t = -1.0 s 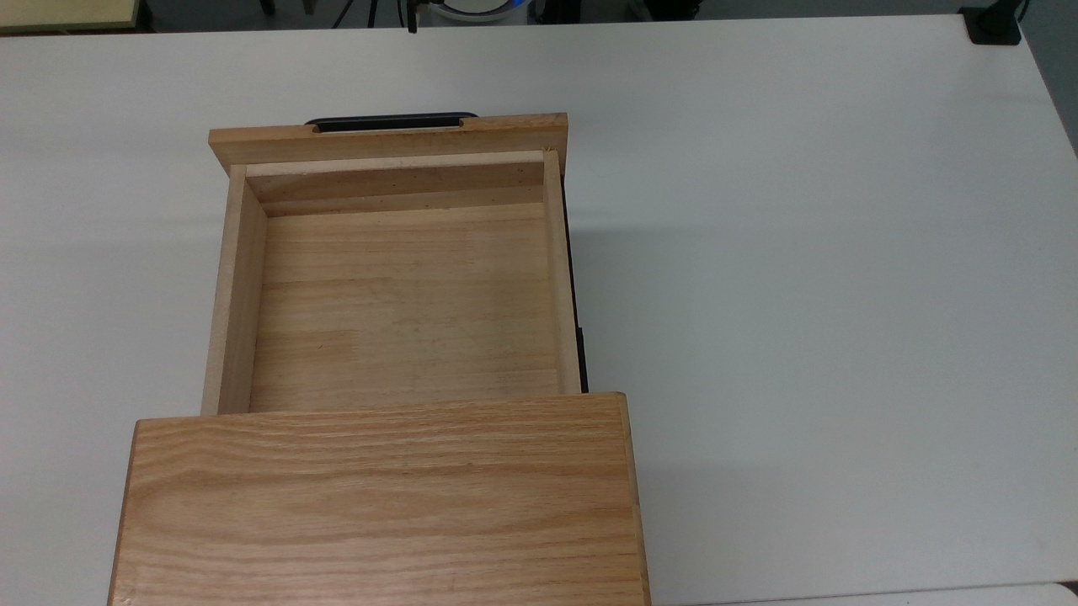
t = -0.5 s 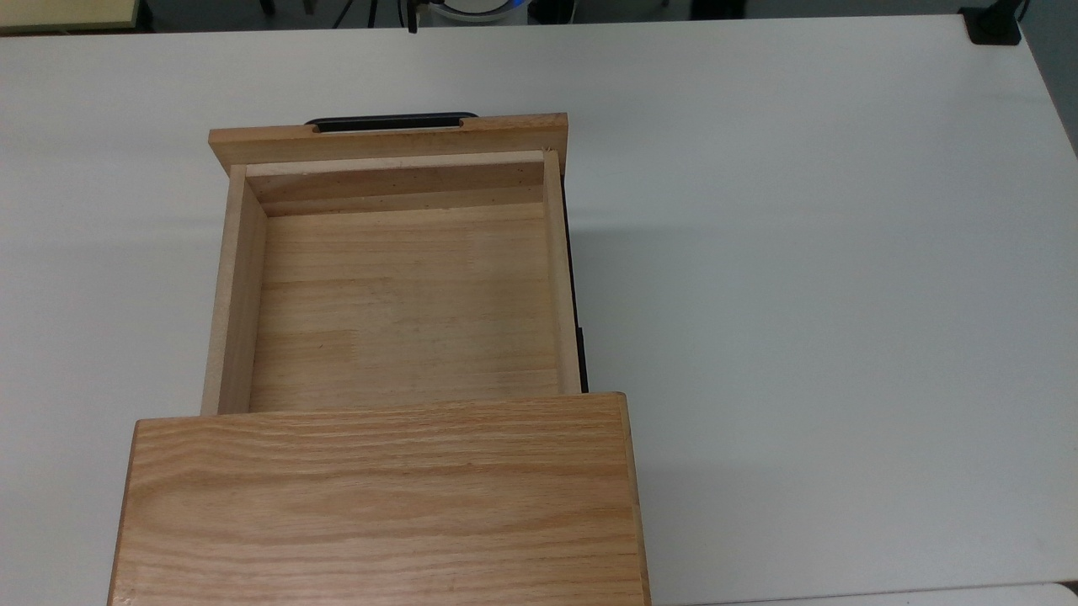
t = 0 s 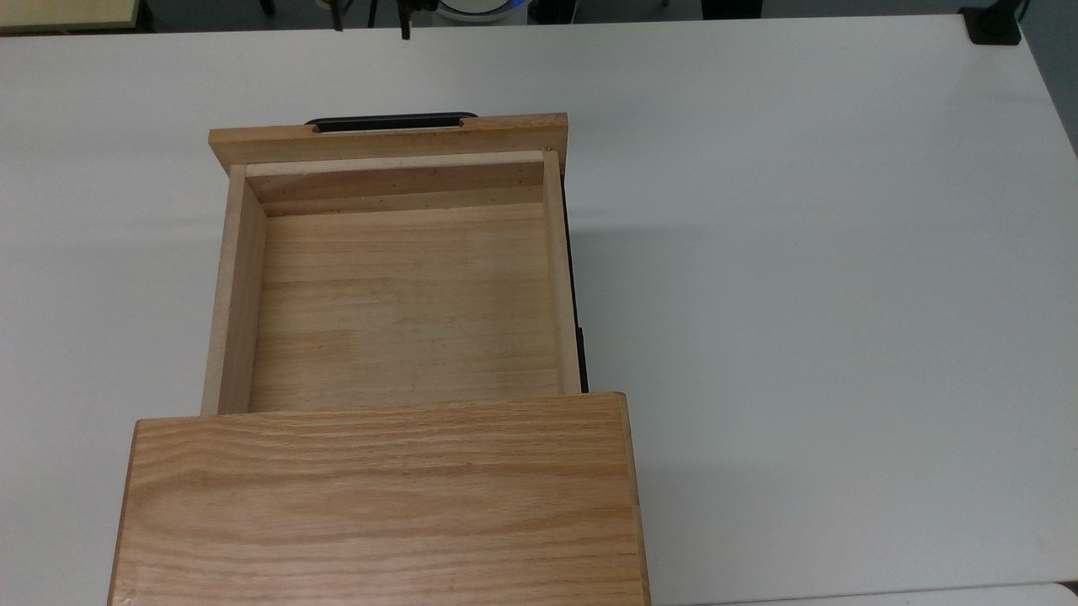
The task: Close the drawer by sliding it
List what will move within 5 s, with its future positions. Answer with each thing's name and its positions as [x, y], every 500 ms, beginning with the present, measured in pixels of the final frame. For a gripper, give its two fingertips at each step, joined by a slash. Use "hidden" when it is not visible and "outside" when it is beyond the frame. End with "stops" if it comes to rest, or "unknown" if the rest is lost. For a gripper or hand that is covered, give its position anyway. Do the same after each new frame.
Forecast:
wooden drawer with black handle: [399, 279] [399, 279] [398, 292] [398, 295] [398, 295] [398, 295] [397, 310] [396, 349] [393, 465] [390, 567] [389, 592]
gripper: [346, 32]/[407, 38] [400, 69]/[414, 70] [432, 133]/[443, 132] [433, 133]/[443, 132] [433, 133]/[443, 132] [432, 139]/[442, 139] [389, 139]/[400, 140] [389, 169]/[400, 169] [400, 276]/[415, 278] [401, 368]/[416, 371] [400, 405]/[415, 409]

